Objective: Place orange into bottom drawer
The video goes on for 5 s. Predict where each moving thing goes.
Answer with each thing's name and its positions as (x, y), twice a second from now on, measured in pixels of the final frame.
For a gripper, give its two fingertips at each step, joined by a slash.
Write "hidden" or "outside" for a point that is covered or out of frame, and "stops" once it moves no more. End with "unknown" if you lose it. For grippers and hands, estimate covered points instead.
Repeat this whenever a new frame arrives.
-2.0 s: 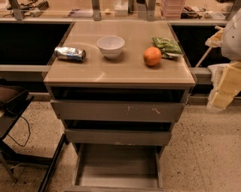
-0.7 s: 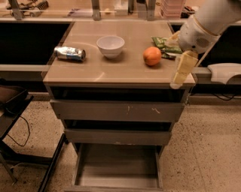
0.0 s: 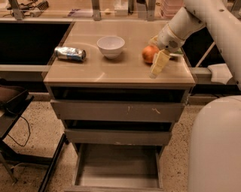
orange: (151, 54) (150, 54) (151, 56) (152, 59) (161, 64) (172, 65) (179, 63) (178, 59) stops
robot gripper: (153, 76)/(149, 42) (151, 74)/(149, 41) (151, 70)/(149, 36) (152, 65)/(151, 30) (153, 64)/(151, 28) (157, 69)/(155, 36) (165, 77)/(165, 43) (176, 80)/(180, 44) (175, 79)/(180, 43) (174, 76)/(180, 41) (175, 72)/(182, 41)

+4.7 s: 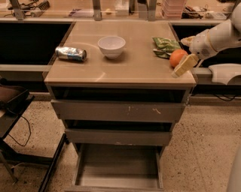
orange: (179, 59) (179, 59) (179, 58) (180, 57) (180, 57) (192, 54) (195, 73) (195, 90) (195, 92) (194, 115) (191, 121)
robot gripper: (174, 75)/(181, 41) (175, 71)/(182, 41) (175, 66)/(179, 44) (174, 63)/(177, 48) (174, 62)/(178, 46) (185, 61)/(189, 41) (189, 80)/(192, 59) (189, 97)/(192, 76) (189, 101)/(192, 78) (186, 124)/(192, 102) (183, 130)/(190, 109)

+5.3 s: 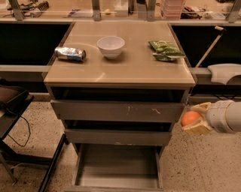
orange: (192, 120) (180, 136) (161, 159) (153, 165) (153, 165) (152, 165) (148, 165) (139, 165) (134, 166) (133, 167) (133, 168)
robot gripper: (184, 129)/(191, 109) (173, 144)/(180, 124) (154, 166)/(161, 149) (146, 171)/(154, 156) (147, 171)/(155, 156) (145, 170)/(154, 157) (141, 170)/(151, 157) (132, 170)/(141, 157) (128, 170)/(136, 158) (127, 171)/(135, 159) (127, 172)/(135, 160)

